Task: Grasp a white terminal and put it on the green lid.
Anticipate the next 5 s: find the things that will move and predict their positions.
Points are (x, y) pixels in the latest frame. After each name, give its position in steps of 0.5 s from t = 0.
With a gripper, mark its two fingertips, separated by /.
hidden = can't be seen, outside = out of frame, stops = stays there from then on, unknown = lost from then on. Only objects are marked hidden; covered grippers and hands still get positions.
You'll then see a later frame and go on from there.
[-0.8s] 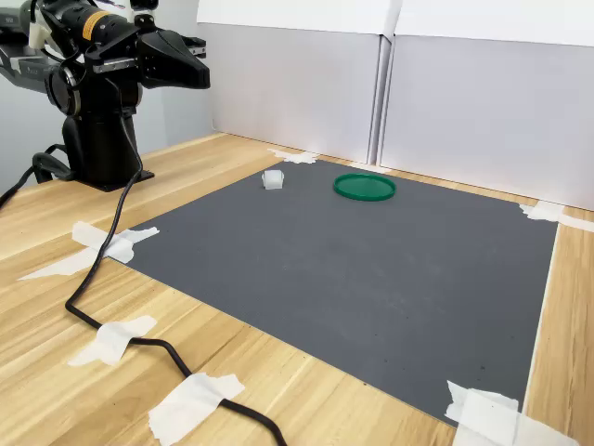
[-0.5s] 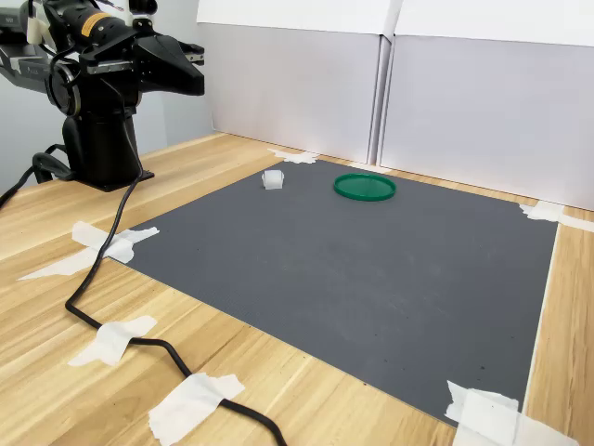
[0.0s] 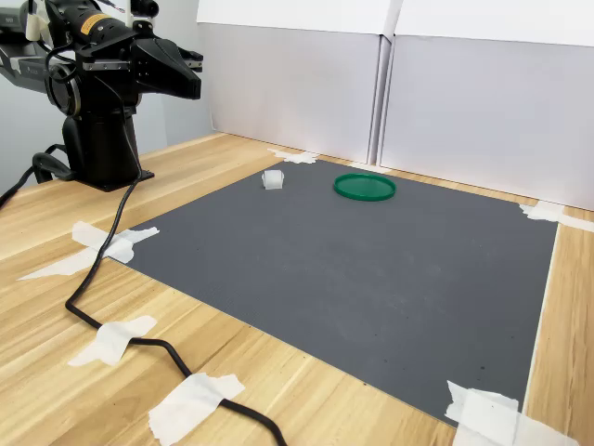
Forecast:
black robot gripper: (199, 89)/(196, 73) (199, 94)/(196, 77) (196, 92)/(193, 75) (193, 90)/(191, 73) (192, 87)/(194, 72) (197, 91)/(202, 76) (221, 121)/(229, 105) (246, 150)/(256, 133) (266, 174)/(278, 157) (268, 178)/(278, 163) (270, 181)/(278, 169)

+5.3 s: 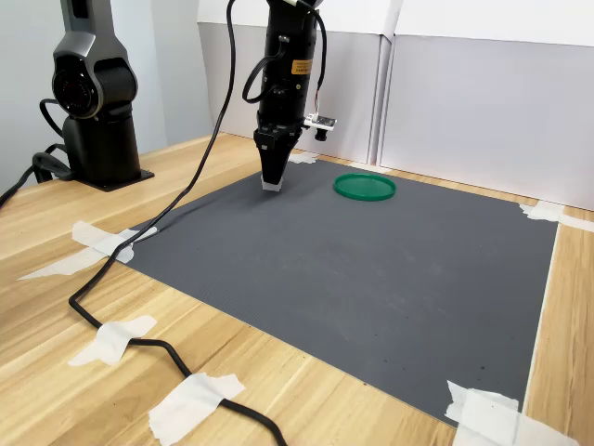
white terminal block: (272, 181) (272, 181) (272, 181) (280, 176) (325, 153) (358, 170) (359, 179) stops
black robot gripper: (271, 183)/(278, 172) (272, 185)/(277, 173) (273, 187)/(274, 176) (283, 180)/(282, 170) (328, 155)/(325, 148) (361, 173)/(358, 164) (363, 182)/(359, 173) (372, 172)/(367, 157) (362, 124)/(358, 111) (299, 82)/(295, 69) (216, 72)/(210, 58)

